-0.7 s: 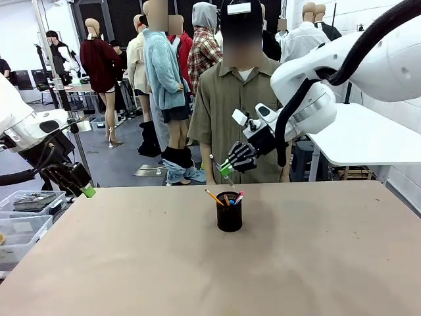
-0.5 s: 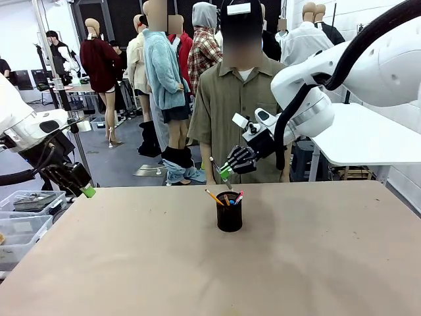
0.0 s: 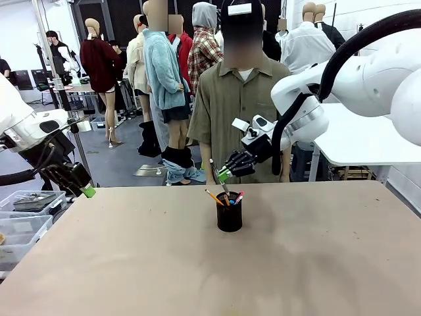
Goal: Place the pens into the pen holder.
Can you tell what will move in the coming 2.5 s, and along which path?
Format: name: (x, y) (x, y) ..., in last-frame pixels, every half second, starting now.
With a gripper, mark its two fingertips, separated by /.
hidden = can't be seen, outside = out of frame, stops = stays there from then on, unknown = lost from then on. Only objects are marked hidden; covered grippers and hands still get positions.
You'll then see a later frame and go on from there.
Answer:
white and gray pen: (220, 178) (220, 183) (220, 201) (220, 205) stops
robot's right gripper: (218, 177)/(219, 179) (217, 181)/(219, 182) (219, 176)/(224, 182) (241, 163)/(250, 174) (283, 161)/(289, 171) (294, 161)/(299, 172)

